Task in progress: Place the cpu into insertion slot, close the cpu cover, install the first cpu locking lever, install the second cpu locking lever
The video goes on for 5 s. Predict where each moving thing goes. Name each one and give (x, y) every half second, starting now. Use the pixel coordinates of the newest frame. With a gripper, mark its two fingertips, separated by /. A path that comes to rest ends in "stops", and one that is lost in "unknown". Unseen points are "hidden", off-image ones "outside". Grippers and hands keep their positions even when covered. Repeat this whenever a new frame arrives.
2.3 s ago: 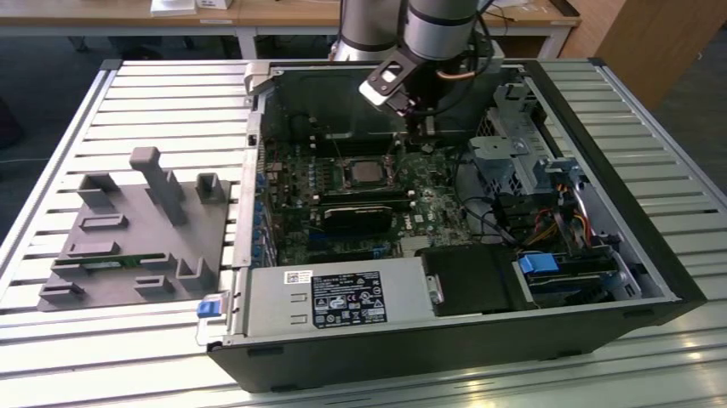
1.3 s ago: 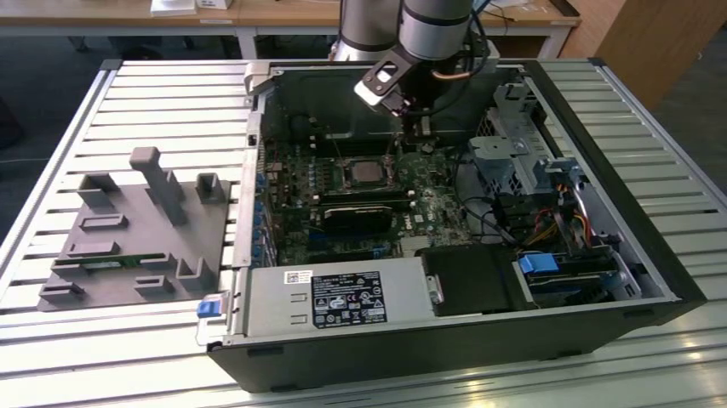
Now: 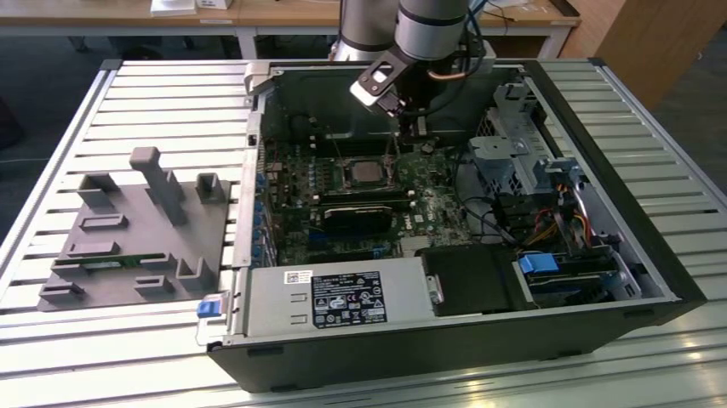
metal CPU socket cover: (390, 159) (389, 159) (389, 159) (385, 159) (379, 160) (366, 169) stops
gripper: (403, 157)/(403, 157) (402, 157)/(402, 157) (402, 158)/(401, 157) (400, 158)/(400, 157) (400, 158)/(399, 158) (398, 158)/(398, 158) (397, 158)/(397, 158) (395, 160)/(395, 160) (393, 164)/(393, 163) stops

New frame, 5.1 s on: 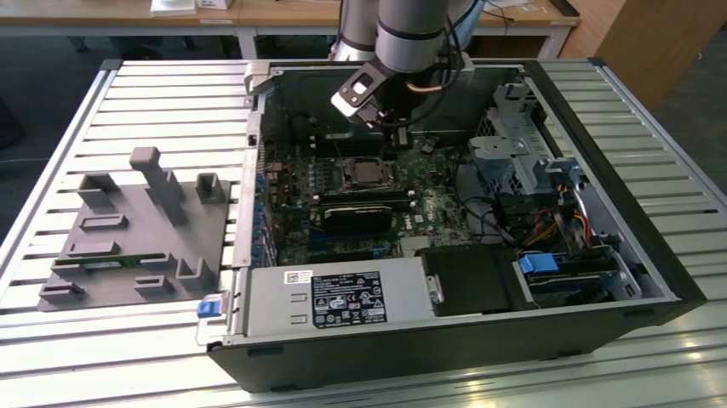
gripper: (387, 165)/(387, 164) (387, 167)/(387, 167) (386, 171)/(386, 170) (380, 172)/(380, 172) (375, 173)/(375, 172) (370, 173)/(370, 173) (368, 173)/(368, 173) (366, 173)/(366, 173) (363, 174)/(363, 174) stops

